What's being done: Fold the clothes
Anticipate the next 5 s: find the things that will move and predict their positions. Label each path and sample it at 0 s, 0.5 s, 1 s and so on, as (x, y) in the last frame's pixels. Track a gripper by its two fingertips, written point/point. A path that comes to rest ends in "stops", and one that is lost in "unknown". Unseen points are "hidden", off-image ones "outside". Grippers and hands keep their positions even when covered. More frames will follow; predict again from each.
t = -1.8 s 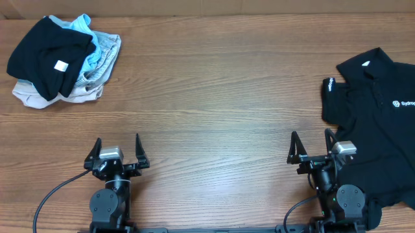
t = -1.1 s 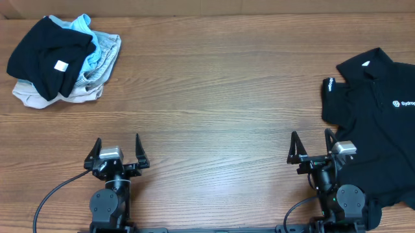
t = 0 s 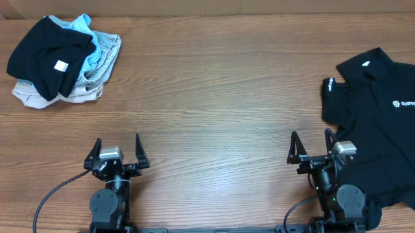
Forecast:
black polo shirt: (380, 131) (380, 131) (380, 131) (380, 131) (380, 131) (380, 131) (380, 131) (380, 131) (380, 131) (379, 131) (315, 126)
robot's left gripper: (101, 139)/(137, 135) (101, 139)/(137, 135) (101, 139)/(137, 135) (101, 139)/(137, 135) (101, 138)/(137, 135) (97, 129)/(136, 129) (85, 109)/(129, 109) (108, 84)/(147, 86) (121, 91)/(157, 93) (121, 93)/(158, 94) (106, 85)/(145, 85)
robot's right gripper: (294, 133)/(326, 130) (294, 133)/(326, 130) (294, 133)/(326, 130) (294, 133)/(326, 130) (294, 134)/(325, 130) (297, 132)/(331, 127) (298, 120)/(332, 119) (280, 82)/(310, 89) (323, 71)/(349, 85) (326, 91)/(327, 91) (258, 76)/(258, 76)

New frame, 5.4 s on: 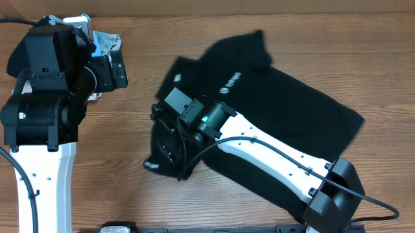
black polo shirt: (253, 121) (246, 120) (246, 120) (248, 117) (250, 111) (250, 111) (230, 106) (215, 103) (225, 102) (240, 100) (240, 100)
robot's left gripper: (74, 64)/(119, 60) (144, 68)/(150, 69) (190, 93)/(190, 93) (189, 95)/(191, 96) (184, 83)/(202, 88) (198, 77)/(200, 78) (170, 75)/(170, 75) (154, 54)/(154, 54) (145, 44)/(146, 43) (121, 21)/(134, 20) (117, 72)/(132, 71)
robot's right gripper: (164, 153)/(180, 137) (263, 90)/(270, 92) (335, 102)/(336, 103) (346, 107)/(346, 107) (354, 84)/(354, 84) (358, 62)/(359, 62) (324, 71)/(327, 72) (302, 110)/(302, 110) (314, 103)/(315, 103) (328, 87)/(332, 91) (327, 98)/(340, 115)

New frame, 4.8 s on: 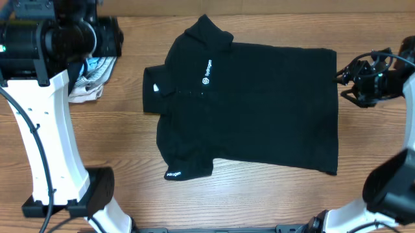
robot's left gripper: (105, 41)/(124, 40) (133, 112)/(146, 110) (148, 135)/(161, 135) (160, 175)/(177, 174) (179, 183)/(180, 183) (185, 188)/(194, 184) (175, 188)/(189, 184) (164, 173)/(176, 172) (163, 166)/(175, 165) (183, 164)/(199, 169) (195, 164)/(212, 178)
robot's right gripper: (330, 80)/(341, 94) (321, 137)/(335, 155) (326, 168)/(329, 171) stops

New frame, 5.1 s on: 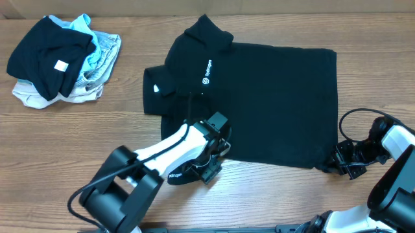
black polo shirt: (240, 100) (240, 100) (241, 100) (241, 100) (241, 100) (241, 100) (241, 100) (240, 101) (240, 101) (241, 91) (241, 86)
robot's left gripper: (194, 168)/(208, 180) (203, 170)/(203, 170) (200, 166)/(218, 180) (184, 176)/(200, 186) (190, 187)/(190, 187) (178, 184)/(192, 191) (175, 186)/(175, 186) (167, 170)/(167, 170) (152, 166)/(152, 166) (164, 129)/(164, 129) (170, 95)/(170, 95)
robot's right gripper: (325, 165)/(327, 169) (325, 165)/(327, 169) (324, 162)/(327, 169) (322, 160)/(327, 170) (322, 160)/(327, 170) (324, 157)/(333, 172) (323, 152)/(333, 167) (321, 166)/(321, 166) (329, 162)/(329, 162) (336, 138)/(336, 138) (337, 129)/(338, 130)

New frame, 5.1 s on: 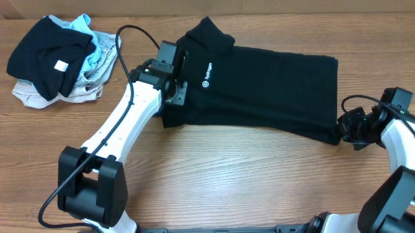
robot's left gripper: (170, 92)/(170, 92) (170, 91)/(171, 91) (163, 116)/(163, 116) (158, 150)/(159, 150) (166, 130)/(166, 130) (164, 116)/(165, 116) (164, 104)/(166, 105) (156, 101)/(172, 105) (162, 120)/(176, 123) (163, 132)/(174, 135) (164, 133)/(172, 134)
robot's right gripper: (337, 129)/(337, 129) (338, 123)/(339, 124) (326, 131)/(326, 131) (342, 154)/(342, 154) (343, 132)/(343, 132) (334, 113)/(335, 114) (334, 106)/(335, 107) (327, 107)/(337, 120) (324, 115)/(333, 125) (323, 104)/(324, 106) (318, 100)/(320, 105)

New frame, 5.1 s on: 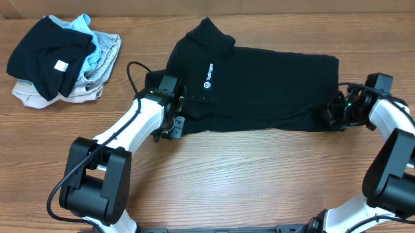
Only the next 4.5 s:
robot's left gripper: (168, 134)/(169, 134) (177, 123)/(179, 123) (176, 111)/(194, 116) (199, 112)/(211, 120) (198, 117)/(200, 119) (197, 93)/(199, 94) (190, 102)/(190, 102) (192, 114)/(192, 114) (192, 118)/(192, 118) (186, 107)/(186, 107)
robot's right gripper: (315, 111)/(315, 112) (302, 107)/(302, 107) (296, 90)/(298, 92) (304, 118)/(307, 121) (310, 119)/(311, 120) (308, 126)/(309, 126) stops

